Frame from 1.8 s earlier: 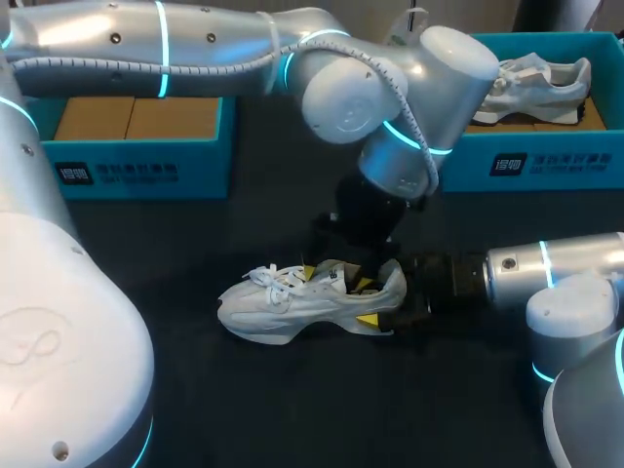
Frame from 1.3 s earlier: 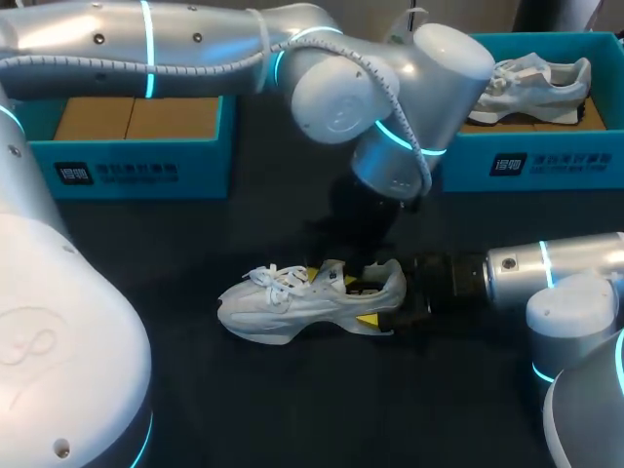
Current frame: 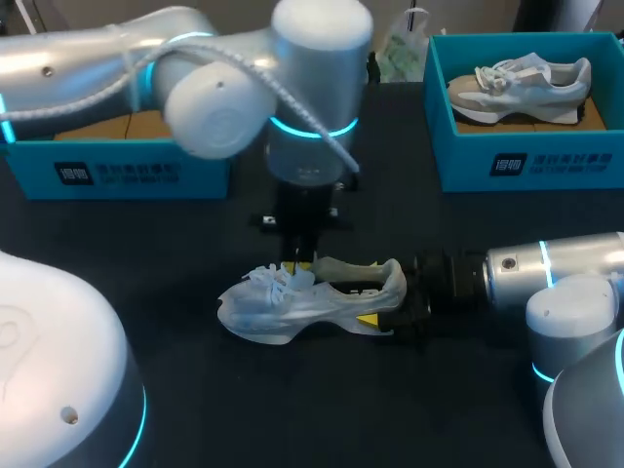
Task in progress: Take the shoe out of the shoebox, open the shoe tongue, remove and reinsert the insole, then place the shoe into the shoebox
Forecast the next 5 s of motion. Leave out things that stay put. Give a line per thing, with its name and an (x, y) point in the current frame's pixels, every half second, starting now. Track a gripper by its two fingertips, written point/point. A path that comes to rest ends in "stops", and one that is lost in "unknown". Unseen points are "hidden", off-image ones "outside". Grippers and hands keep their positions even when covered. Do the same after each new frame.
robot's left gripper: (294, 271)/(296, 271) (277, 273)/(280, 272) (263, 286)/(266, 286) (242, 280)/(269, 274) (245, 257)/(289, 250) (265, 237)/(312, 240) (301, 227)/(317, 236) (326, 221)/(326, 221) (334, 227)/(335, 228) (328, 244)/(328, 244) (342, 254)/(341, 255)

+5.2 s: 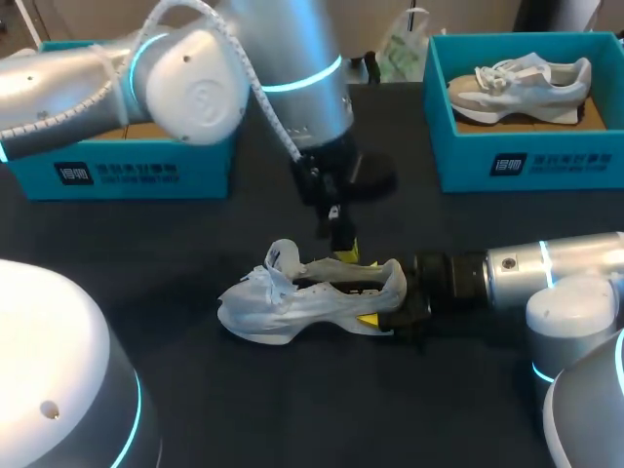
robot's left gripper: (349, 259)/(349, 260) (349, 269)/(349, 270) (358, 273)/(358, 274) (357, 288)/(357, 288) (343, 294)/(343, 294) (338, 305)/(338, 305) (335, 302)/(332, 314) (339, 302)/(337, 316) (339, 300)/(338, 306) (342, 297)/(342, 298) (340, 290)/(340, 291)

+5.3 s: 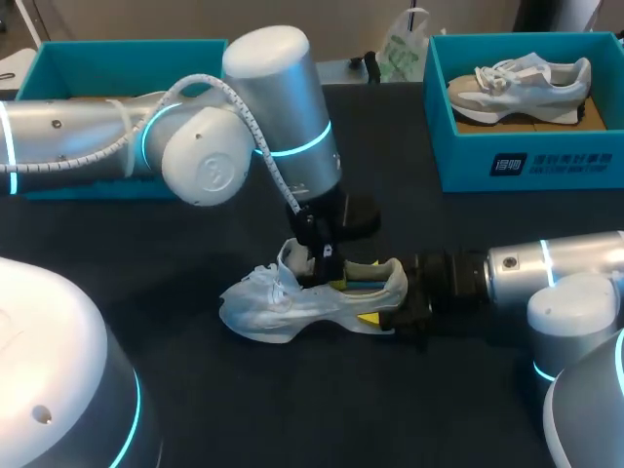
blue and black insole: (316, 293) (316, 289) (316, 284) (324, 285) (321, 285) (317, 283) (322, 280) (331, 276) (335, 275) (339, 274) (342, 275)
robot's left gripper: (340, 287)/(340, 287) (333, 274)/(333, 275) (324, 271)/(324, 271) (350, 274)/(350, 275) (343, 273)/(343, 274) (329, 271)/(329, 272) (335, 269)/(335, 270) (346, 265)/(347, 266) (356, 265)/(356, 266) (368, 265)/(368, 266) (366, 253)/(371, 276)

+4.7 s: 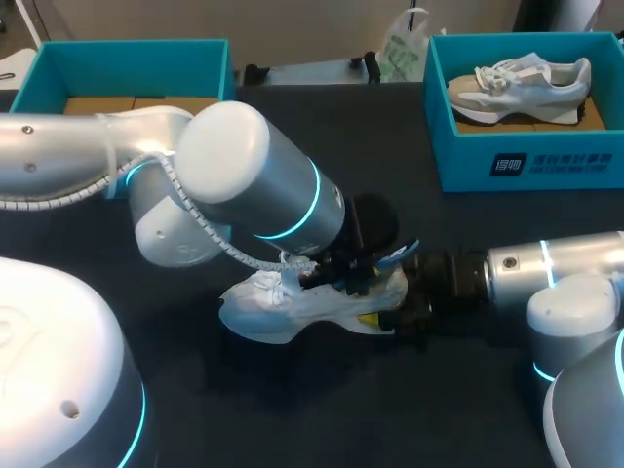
robot's left gripper: (369, 259)/(372, 271) (361, 255)/(367, 279) (360, 268)/(369, 292) (361, 270)/(370, 293) (362, 272)/(373, 296) (360, 271)/(372, 293) (362, 271)/(373, 294) (361, 268)/(373, 292) stops

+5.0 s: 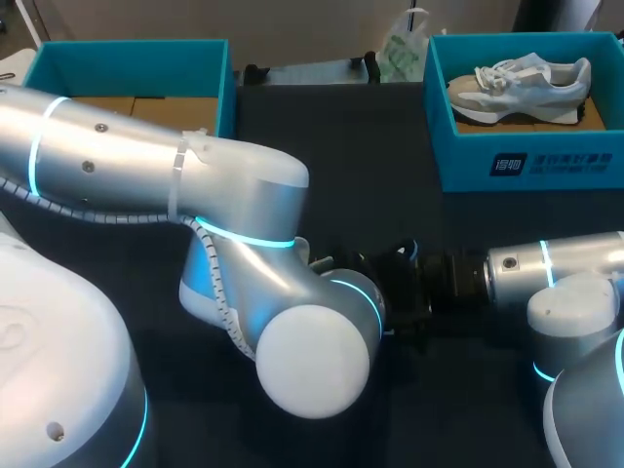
blue and black insole: (342, 277) (342, 277) (342, 277) (342, 277) (342, 277) (341, 276) (340, 274) (341, 274) (346, 273) (357, 269) (368, 266)
robot's left gripper: (358, 264)/(371, 290) (358, 263)/(371, 289) (355, 262)/(368, 288) (355, 261)/(368, 287) (353, 258)/(366, 282) (350, 257)/(363, 279) (348, 253)/(361, 274) (348, 256)/(359, 275) (350, 259)/(358, 272) (358, 268)/(360, 270) (379, 262)/(380, 265)

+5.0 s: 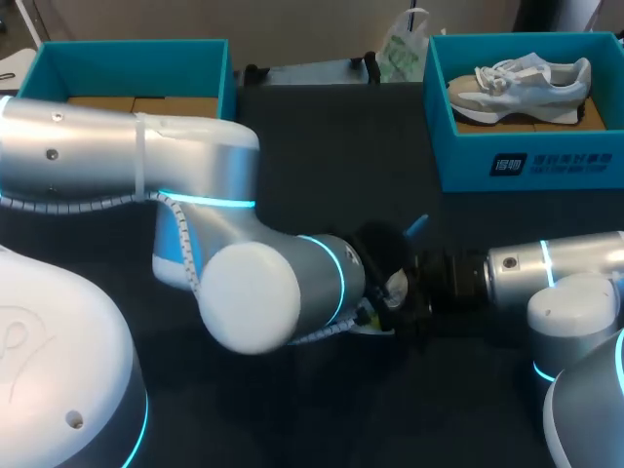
blue and black insole: (368, 266) (391, 234) (415, 203) (431, 174) (415, 156) (409, 117) (377, 80) (360, 80) (337, 82) (305, 91) (297, 94)
robot's left gripper: (379, 262)/(380, 265) (413, 241)/(415, 244) (448, 195)/(450, 197) (454, 148)/(456, 150) (432, 143)/(433, 144) (423, 103)/(424, 105) (391, 59)/(392, 61) (358, 49)/(358, 51) (350, 45)/(350, 47) (305, 52)/(305, 54) (298, 51)/(297, 53)

